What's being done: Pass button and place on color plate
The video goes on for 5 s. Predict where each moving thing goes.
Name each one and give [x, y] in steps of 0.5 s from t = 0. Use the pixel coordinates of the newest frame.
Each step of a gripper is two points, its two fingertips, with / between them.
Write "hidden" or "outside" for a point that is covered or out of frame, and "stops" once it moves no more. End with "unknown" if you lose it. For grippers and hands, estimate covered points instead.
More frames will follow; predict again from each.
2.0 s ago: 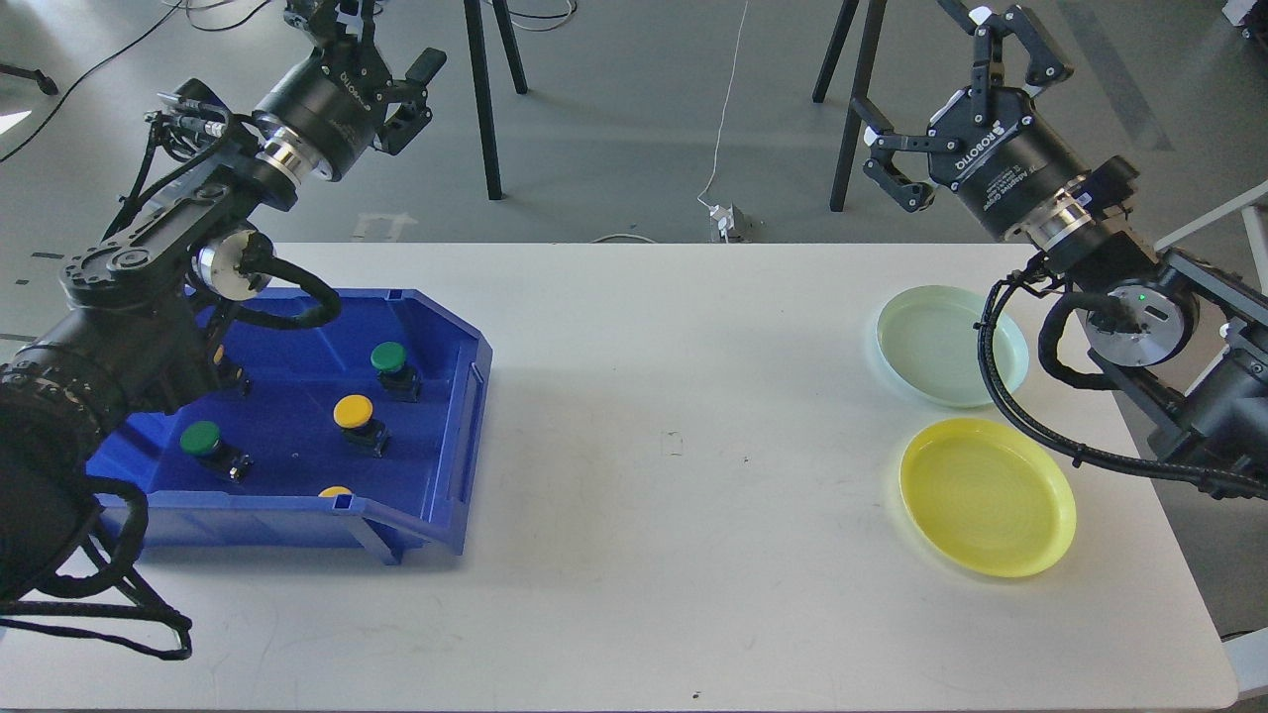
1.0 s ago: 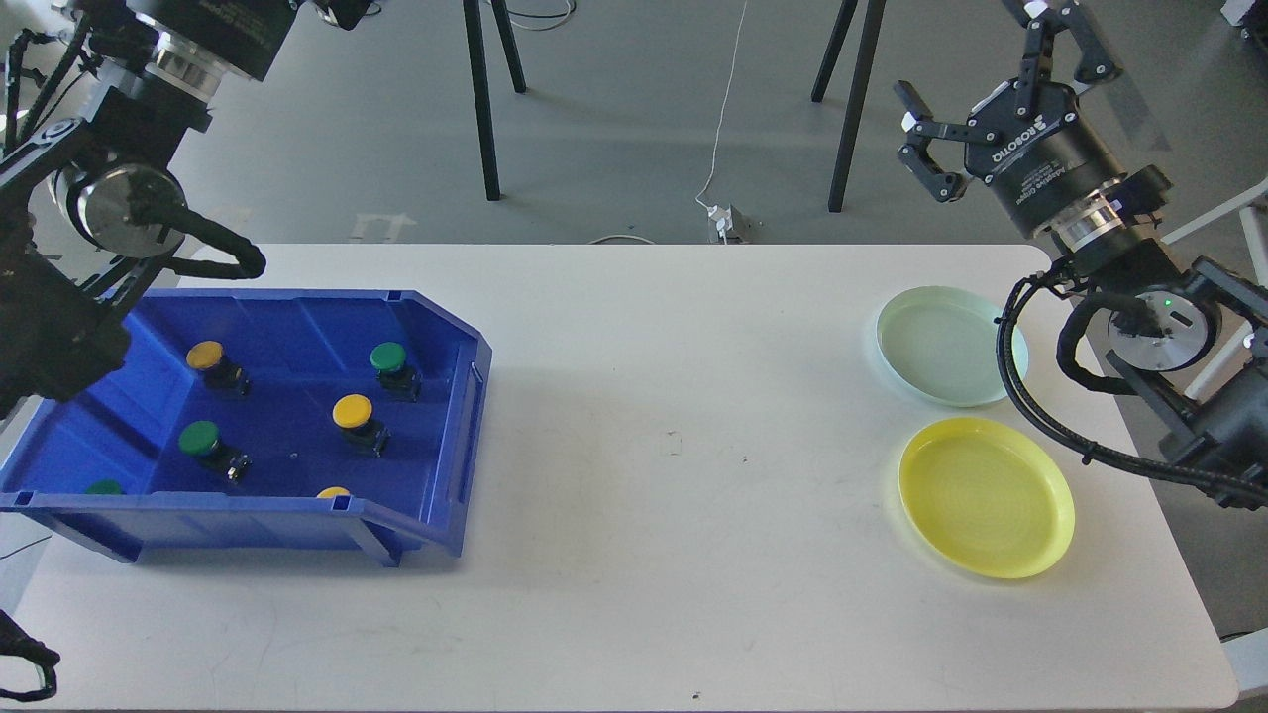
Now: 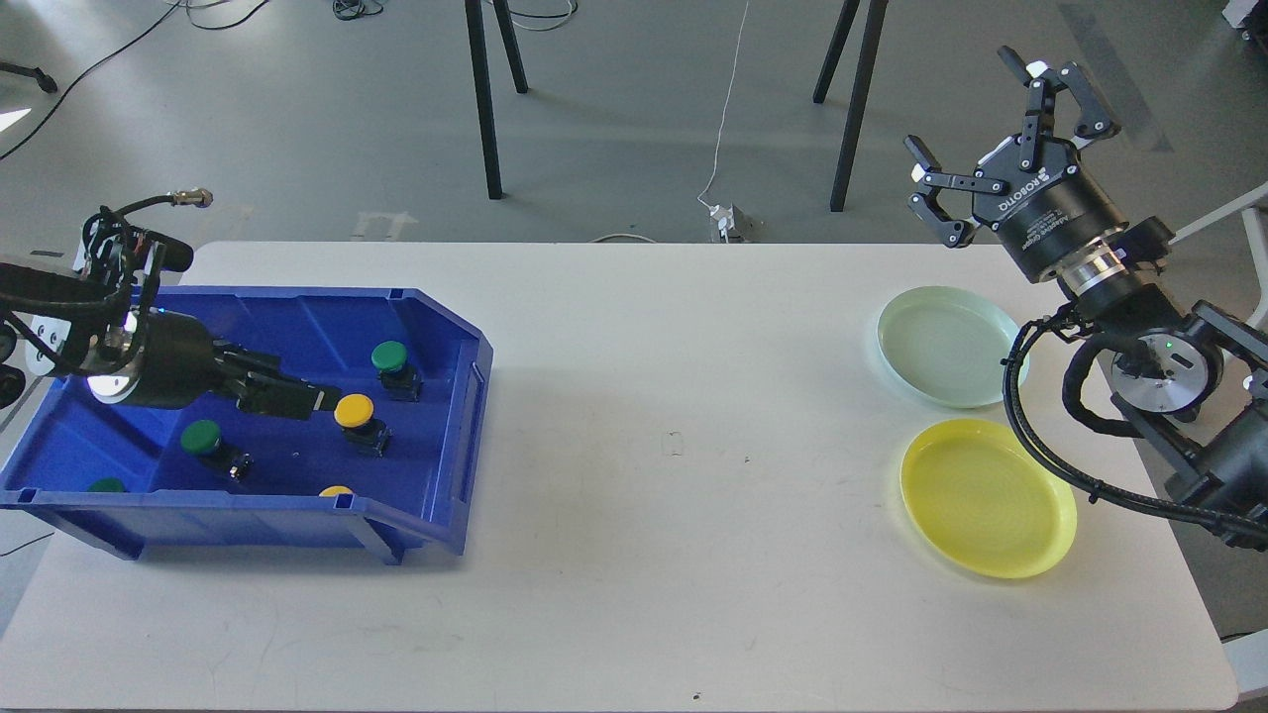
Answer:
yellow push button: [361, 422] [361, 422] [361, 422] [361, 422] [361, 422] [362, 422] [368, 424] [318, 402] [309, 308] [611, 253] [639, 262]
robot's left gripper: [329, 399]/[269, 374] [347, 410]/[288, 387] [372, 414]/[314, 392] [376, 421]/[317, 400] [384, 432]/[332, 415] [383, 426]/[345, 413] [367, 420]/[359, 417] [318, 398]/[311, 395] [306, 290]/[299, 288] [600, 227]/[597, 233] [631, 241]/[629, 248]
robot's right gripper: [1001, 53]/[913, 133] [1006, 70]/[919, 148] [1012, 82]/[925, 158] [1018, 94]/[930, 168] [1022, 102]/[935, 176] [1025, 112]/[938, 184] [1024, 111]/[938, 183] [1038, 97]/[947, 169] [1039, 93]/[947, 165] [1025, 136]/[935, 208] [786, 249]/[729, 331]

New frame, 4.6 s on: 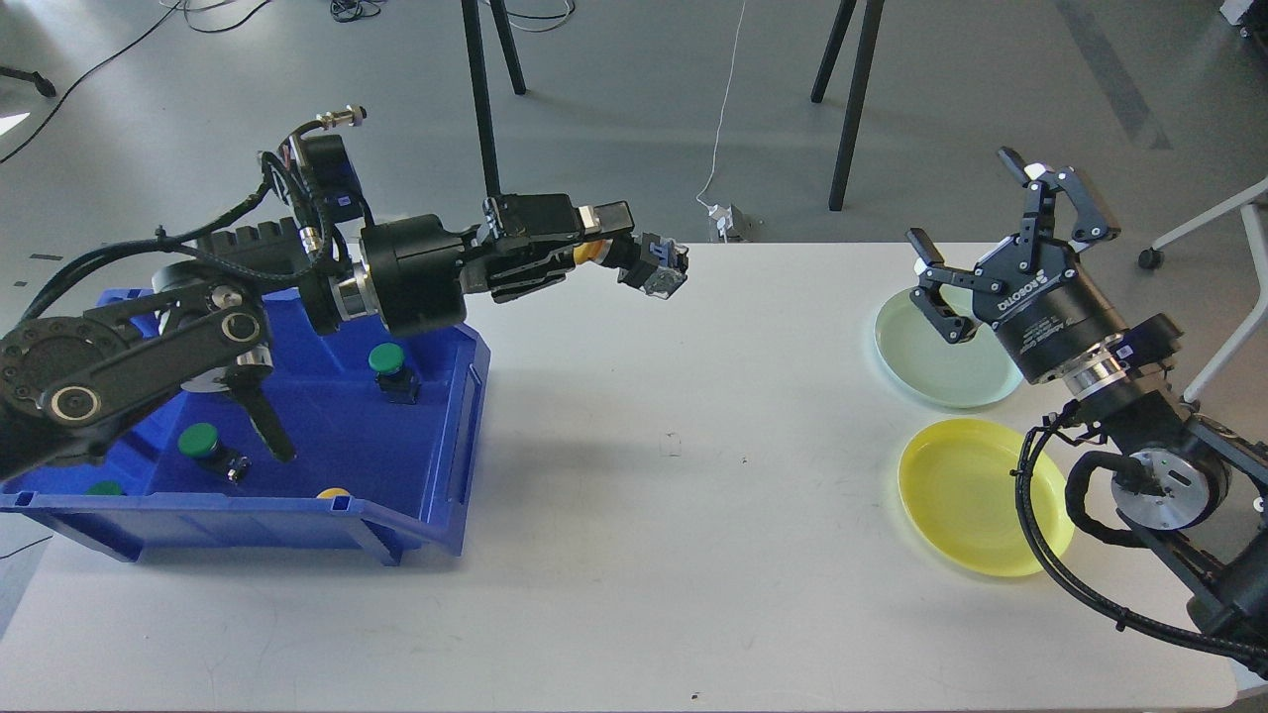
yellow push button: [634, 259] [640, 262] [647, 265] [651, 263] [656, 258] [661, 254] [805, 285] [994, 362] [1014, 471] [1009, 482] [980, 501]
robot's left gripper: [625, 243]/[622, 249] [631, 241]/[629, 248] [631, 242]/[628, 250] [631, 243]/[628, 250] [629, 243]/[626, 250] [630, 227]/[616, 263] [621, 207]/[609, 255] [620, 198]/[610, 251] stops
robot's right gripper: [982, 159]/[901, 233] [766, 252]/[707, 334] [735, 241]/[674, 322] [682, 227]/[626, 302] [652, 239]/[635, 262] [661, 236]/[657, 242] [793, 234]/[789, 239] [1028, 385]/[1027, 389] [1033, 456]/[1035, 475] [1023, 465]/[1026, 496] [1028, 452]/[1030, 501]

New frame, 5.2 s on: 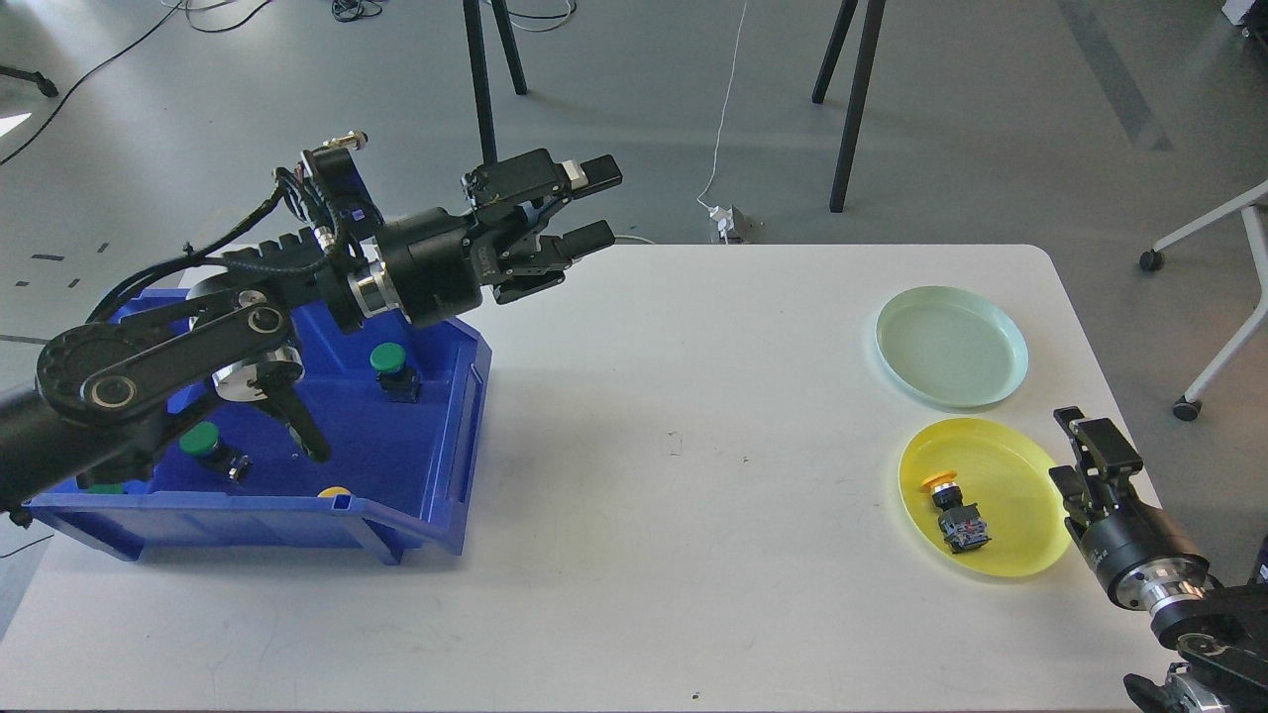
robot's left gripper: [608, 182]/[602, 245] [475, 86]/[498, 171] [310, 18]/[363, 109] outside/[282, 92] [232, 147]/[191, 174] [189, 386]/[116, 355] [215, 420]/[144, 397] [222, 438]/[151, 418] [228, 452]/[159, 433] [222, 461]/[170, 446] [225, 458]/[174, 444]
robot's right gripper: [1062, 412]/[1056, 470] [1097, 108]/[1019, 190] [1044, 23]/[942, 110] [1023, 28]/[921, 112] [1017, 49]/[919, 130] [1017, 76]/[921, 154] [1014, 93]/[921, 169] [1018, 99]/[924, 174] [1019, 105]/[925, 179] [1017, 116]/[925, 189] [1018, 120]/[925, 193]

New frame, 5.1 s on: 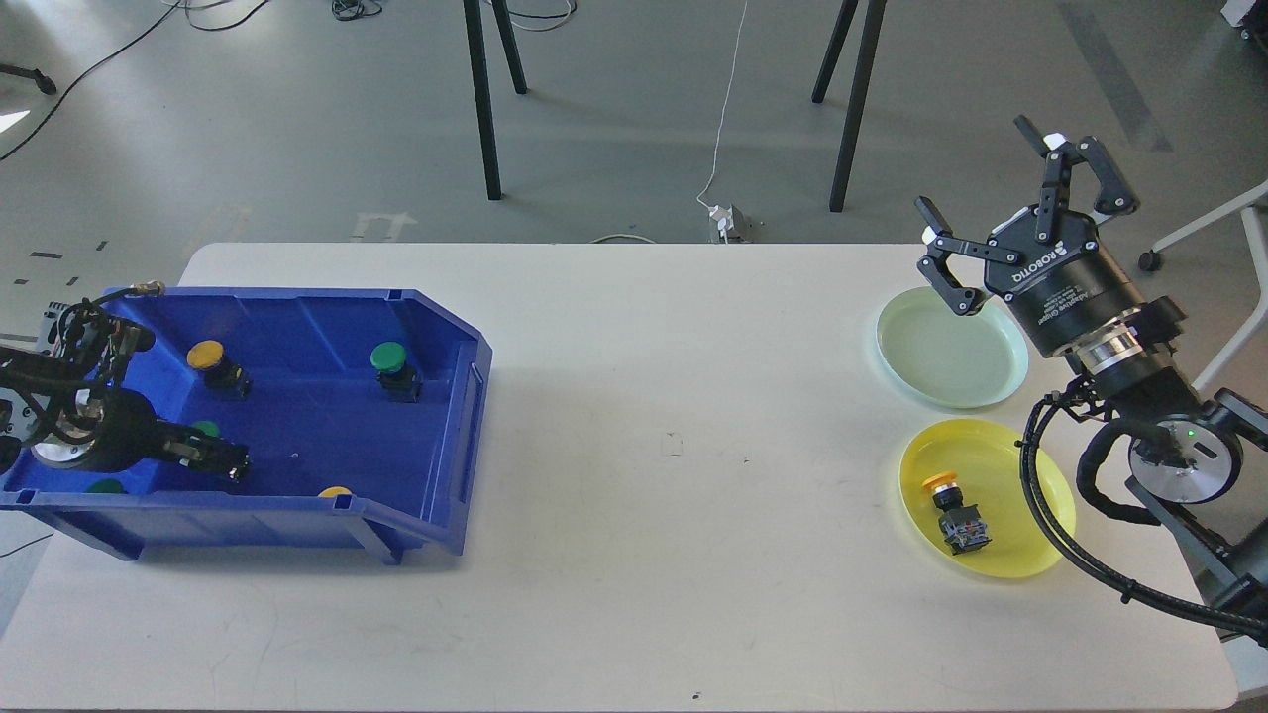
green push button: [218, 450] [222, 450] [235, 415] [288, 322] [460, 121] [611, 155] [632, 166] [632, 166] [629, 165] [620, 158] [614, 151]
robot's left gripper: [228, 457]/[177, 443] [214, 449]/[197, 445] [224, 427]/[216, 425] [273, 323]/[265, 321] [474, 90]/[472, 95] [611, 166]/[611, 173] [611, 168]/[610, 175] [611, 168]/[611, 175] [609, 165]/[609, 172] [599, 160]/[599, 167] [598, 160]/[598, 168]
robot's right gripper: [1018, 121]/[925, 193] [1018, 121]/[925, 194] [1019, 120]/[926, 193] [1020, 120]/[927, 192] [1036, 141]/[948, 219] [942, 159]/[875, 234] [761, 148]/[715, 224] [696, 114]/[654, 196] [657, 122]/[622, 198] [648, 123]/[626, 171] [644, 119]/[628, 157]

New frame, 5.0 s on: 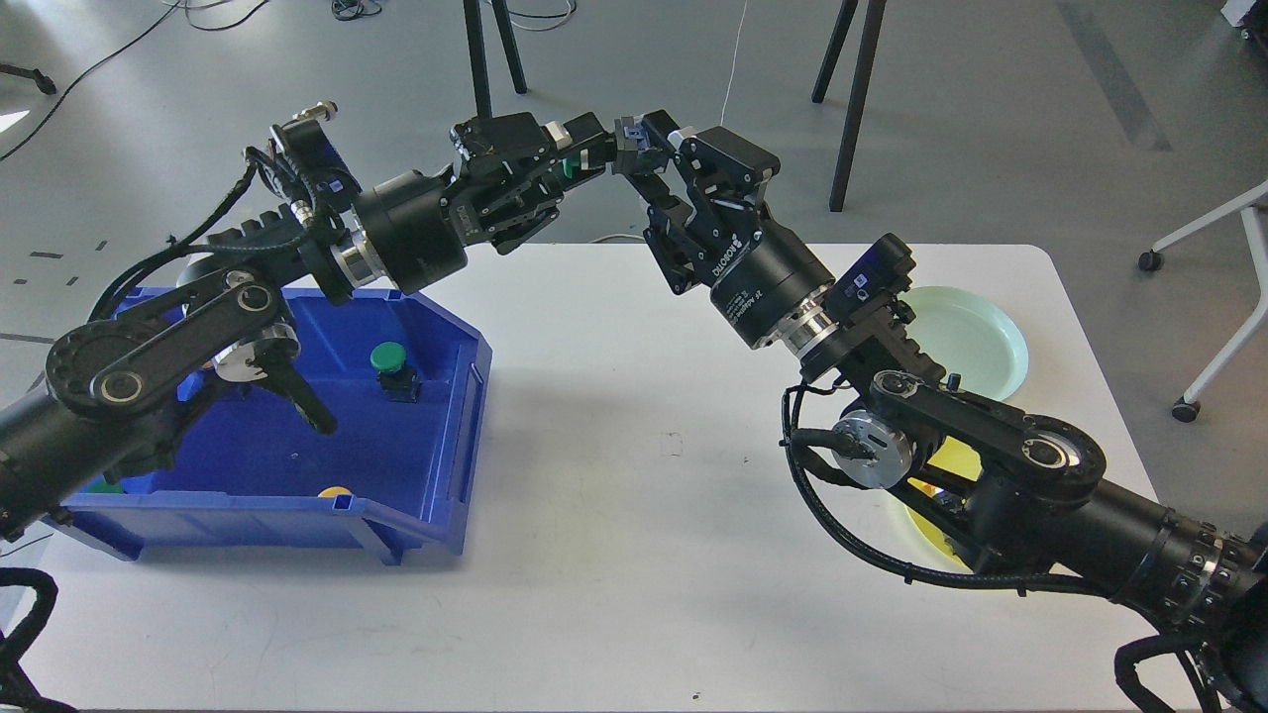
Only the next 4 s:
green push button: [614, 151] [618, 151] [787, 210] [956, 271] [1005, 305] [1006, 317] [967, 334] stops
robot's left gripper: [598, 160]/[598, 168] [591, 135]/[593, 198] [584, 129]/[587, 194] [584, 129]/[587, 194] [582, 127]/[586, 193] [571, 123]/[577, 190] [569, 121]/[576, 190] [423, 65]/[452, 146] unknown
robot's right gripper: [644, 120]/[628, 157] [640, 133]/[637, 139] [748, 137]/[745, 143] [1034, 259]/[1033, 264] [1023, 296]/[1025, 306] [1022, 299]/[1030, 330] [1016, 285]/[1028, 341] [939, 86]/[889, 161] unknown

